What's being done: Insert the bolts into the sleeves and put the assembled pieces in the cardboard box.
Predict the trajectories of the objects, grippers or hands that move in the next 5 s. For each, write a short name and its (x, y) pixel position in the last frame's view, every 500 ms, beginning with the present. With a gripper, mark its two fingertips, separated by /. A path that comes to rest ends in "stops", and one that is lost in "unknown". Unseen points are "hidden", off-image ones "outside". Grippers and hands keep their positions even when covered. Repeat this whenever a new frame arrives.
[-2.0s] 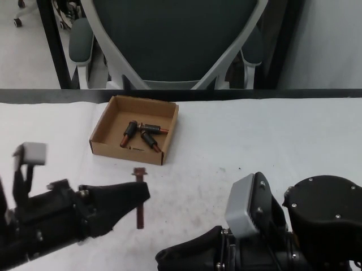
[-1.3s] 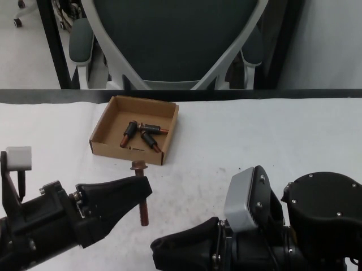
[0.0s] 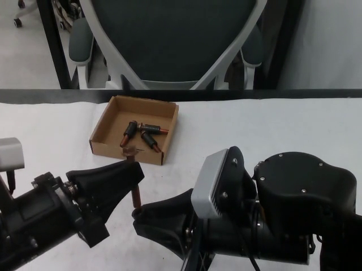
copper-colored bolt: (134, 178) (133, 177) (126, 168) (120, 162) (124, 165) (127, 169) (126, 167) (126, 167) (127, 168) (128, 170) (130, 168)
black sleeve: (140, 222) (139, 219) (147, 206) (148, 205) (143, 213) (142, 212) (139, 207) (138, 206) (137, 207) (136, 208) (135, 193)
left gripper: (135, 165)/(141, 172) (134, 163)/(140, 171) (127, 156)/(134, 163) (121, 151)/(128, 157) (125, 154)/(131, 160) (128, 157)/(134, 164) (127, 155)/(133, 161) (126, 154)/(133, 161) (127, 155)/(134, 162) (129, 158)/(135, 165) (127, 166)/(139, 174)
right gripper: (135, 228)/(139, 213) (134, 224)/(137, 209) (142, 211)/(146, 197) (143, 210)/(147, 196) (138, 219)/(142, 204) (137, 218)/(141, 203) (134, 213)/(139, 198) (132, 211)/(137, 196) (131, 213)/(137, 197) (131, 213)/(136, 198) (129, 198)/(135, 184)

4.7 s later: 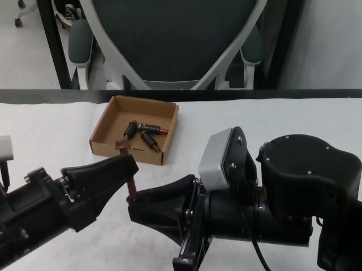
copper-colored bolt: (128, 171) (132, 166) (136, 162) (146, 152) (156, 140) (150, 128) (133, 128) (136, 140) (140, 140) (144, 139) (144, 139)
black sleeve: (136, 208) (135, 183) (134, 159) (143, 145) (153, 135) (147, 123) (130, 124) (133, 137) (137, 136) (142, 136) (142, 136)
left gripper: (129, 159)/(136, 165) (126, 171)/(140, 180) (124, 183)/(145, 195) (108, 184)/(127, 195) (89, 182)/(102, 192) (66, 184)/(76, 192) (54, 193)/(63, 200) (61, 202)/(70, 210) (62, 205)/(70, 213) (62, 207)/(71, 215) (56, 198)/(64, 205)
right gripper: (130, 213)/(135, 198) (128, 189)/(134, 174) (126, 164)/(133, 151) (135, 150)/(140, 138) (146, 139)/(149, 128) (139, 126)/(142, 117) (118, 125)/(126, 117) (122, 127)/(131, 118) (135, 104)/(139, 95) (148, 82)/(147, 72) (202, 134)/(193, 117)

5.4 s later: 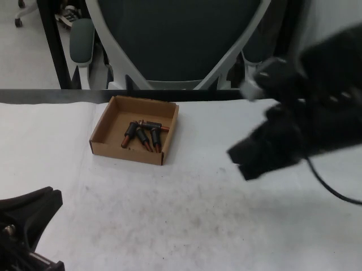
left gripper: (50, 191)/(59, 198) (38, 184)/(46, 190) (25, 178)/(33, 183) (0, 176)/(3, 181) outside outside (10, 216)/(19, 222) (14, 229)/(23, 235) (20, 246)/(27, 250) (25, 262)/(32, 266) (26, 266)/(33, 270)

